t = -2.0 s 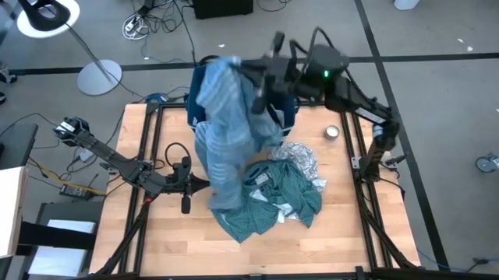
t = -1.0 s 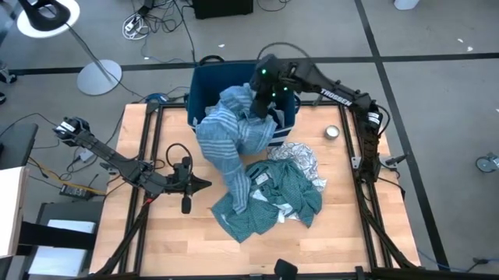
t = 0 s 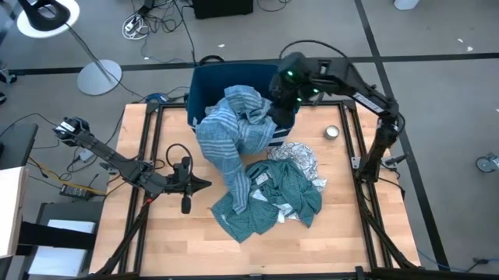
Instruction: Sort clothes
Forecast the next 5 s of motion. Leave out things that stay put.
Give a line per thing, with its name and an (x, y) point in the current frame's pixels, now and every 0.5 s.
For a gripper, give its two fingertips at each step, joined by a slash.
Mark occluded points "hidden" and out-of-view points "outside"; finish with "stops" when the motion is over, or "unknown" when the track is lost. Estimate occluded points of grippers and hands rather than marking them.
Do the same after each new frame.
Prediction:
blue striped shirt: (234, 138) (234, 138) (234, 138) (232, 140) (233, 118) (233, 101) (235, 106) (237, 111) stops
robot's right gripper: (269, 114)/(270, 107) (261, 159)/(262, 151) (236, 169)/(237, 161) (223, 182)/(223, 181) (210, 116)/(210, 116) (243, 55)/(243, 55) (237, 102)/(237, 101) (241, 121)/(245, 115) (249, 99)/(255, 91) (281, 133)/(286, 123) (292, 174)/(296, 163)

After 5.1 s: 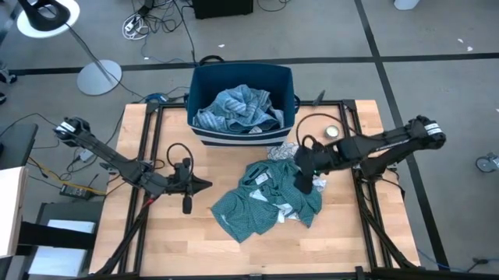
green checked shirt: (267, 199) (267, 199) (267, 199) (267, 199) (267, 199) (266, 199) (266, 198) (263, 186) (253, 172) (244, 172) (244, 178)
robot's left gripper: (212, 184)/(212, 185) (227, 185)/(227, 186) (251, 186)/(252, 190) (251, 177)/(253, 183) (244, 172)/(247, 178) (252, 183)/(252, 184) (259, 169)/(259, 169) (248, 128)/(248, 128) (229, 99)/(229, 99) (214, 88)/(214, 88) (221, 97)/(221, 97)
robot's right gripper: (294, 176)/(299, 165) (300, 171)/(306, 159) (299, 166)/(306, 154) (300, 170)/(306, 158) (300, 171)/(306, 159) (300, 171)/(306, 159) (299, 172)/(305, 160) (288, 179)/(293, 166) (265, 187)/(268, 174) (250, 197)/(252, 185) (232, 183)/(232, 182)

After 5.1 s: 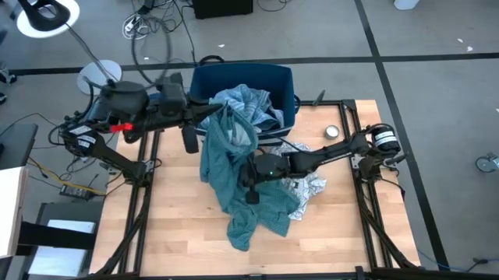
green checked shirt: (244, 179) (246, 185) (237, 138) (235, 125) (236, 134) stops
robot's left gripper: (221, 102)/(221, 102) (226, 128)/(226, 128) (226, 123)/(226, 123) (218, 116)/(218, 116) (230, 108)/(230, 108) (227, 103)/(230, 107) (206, 98)/(210, 103) (195, 120)/(199, 126) (209, 158)/(211, 165) (204, 172)/(207, 179) (205, 173)/(208, 180)
robot's right gripper: (229, 181)/(229, 180) (213, 144)/(213, 144) (224, 67)/(224, 67) (241, 81)/(241, 81) (241, 101)/(241, 101) (247, 106)/(247, 106) (253, 105)/(254, 105) (260, 104)/(262, 97) (282, 130)/(283, 122) (296, 167)/(298, 159) (272, 171)/(274, 164)

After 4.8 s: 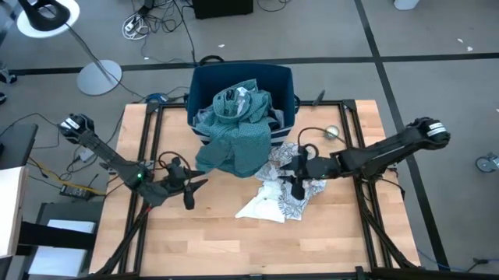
green checked shirt: (236, 131) (236, 131) (234, 131) (228, 121) (231, 119) (236, 121) stops
robot's right gripper: (279, 177)/(280, 170) (262, 165)/(265, 157) (232, 164)/(232, 163) (211, 116)/(211, 116) (248, 56)/(248, 56) (243, 114)/(244, 113) (236, 121)/(242, 116) (243, 97)/(249, 90) (254, 100)/(260, 91) (266, 117)/(271, 108) (246, 142)/(245, 132)

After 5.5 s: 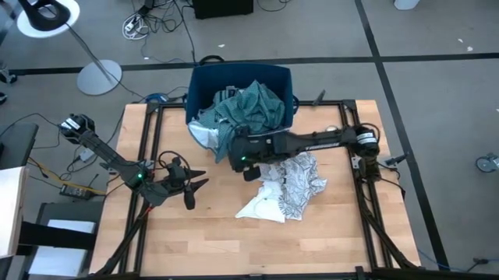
robot's left gripper: (205, 173)/(208, 180) (205, 173)/(208, 180) (205, 173)/(208, 180) (205, 173)/(208, 180) (205, 173)/(208, 180) (205, 173)/(208, 180) (205, 173)/(208, 180) (205, 173)/(208, 180) (205, 173)/(208, 180) (209, 177)/(211, 184) (225, 176)/(226, 184)
robot's right gripper: (236, 155)/(235, 150) (214, 137)/(214, 137) (235, 73)/(235, 73) (249, 106)/(249, 106) (250, 102)/(250, 102) (230, 113)/(230, 113) (242, 122)/(242, 122) (243, 102)/(243, 102) (268, 110)/(268, 110) (300, 158)/(300, 158) (304, 172)/(304, 172)

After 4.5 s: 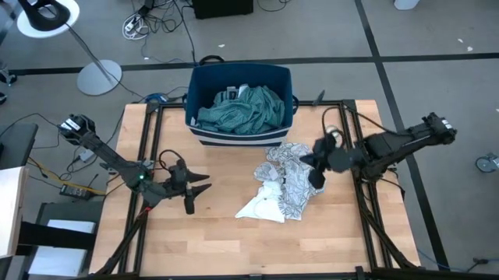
black and white patterned garment: (292, 176) (292, 176) (292, 176) (291, 176) (288, 173) (274, 146) (258, 101) (249, 84) (246, 100) (246, 111) (252, 110)
robot's left gripper: (209, 177)/(211, 184) (225, 176)/(226, 184) (227, 174)/(227, 182) stops
robot's right gripper: (300, 158)/(300, 158) (304, 172)/(304, 172) (302, 185)/(304, 179) (296, 188)/(297, 186) (293, 168)/(293, 167) (291, 109)/(291, 109) (263, 39)/(263, 39) outside (239, 71)/(239, 70) (251, 115)/(253, 111) (258, 124)/(264, 116)

